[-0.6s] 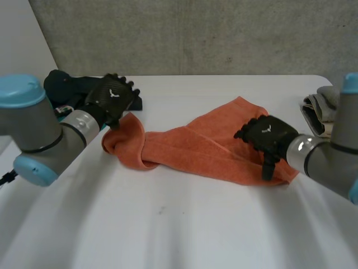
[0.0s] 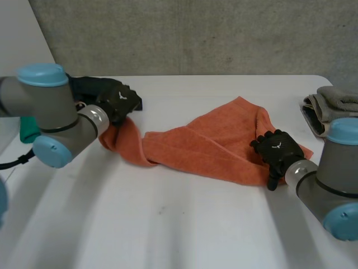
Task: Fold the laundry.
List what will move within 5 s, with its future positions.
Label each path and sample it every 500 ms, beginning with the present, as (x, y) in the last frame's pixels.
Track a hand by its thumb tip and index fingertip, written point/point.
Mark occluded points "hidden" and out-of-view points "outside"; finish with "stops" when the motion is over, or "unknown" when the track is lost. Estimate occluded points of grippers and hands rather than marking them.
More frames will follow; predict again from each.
orange towel: (211, 146) (191, 143) (170, 141) (157, 138) (148, 135) (156, 145) (181, 122) (178, 74) (161, 106) (129, 115) (116, 112)
left robot hand: (119, 123)/(132, 110) (109, 109)/(118, 95) (99, 95)/(103, 80) (96, 80)/(97, 64) (98, 65)/(97, 49) (100, 82)/(100, 69) (106, 129)/(112, 118) outside (106, 62)/(109, 51) (106, 6)/(112, 0) outside
right robot hand: (272, 188)/(252, 144) (266, 152)/(251, 105) (261, 115)/(251, 67) (251, 112)/(245, 73) (238, 131)/(235, 108) (256, 137)/(249, 126) (292, 138)/(279, 131) outside (264, 141)/(253, 100) (231, 142)/(228, 100) (223, 146)/(217, 112)

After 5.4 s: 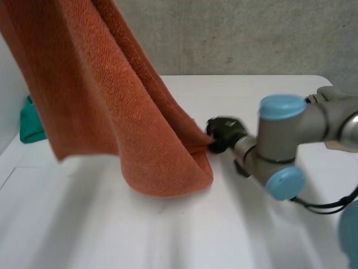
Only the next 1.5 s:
orange towel: (112, 95) (182, 143) (187, 36) (185, 98)
left robot hand: outside (57, 98)/(58, 83) outside (67, 93)/(66, 82)
right robot hand: (211, 148)/(209, 135) (325, 75)/(319, 66) outside (290, 103)/(284, 93)

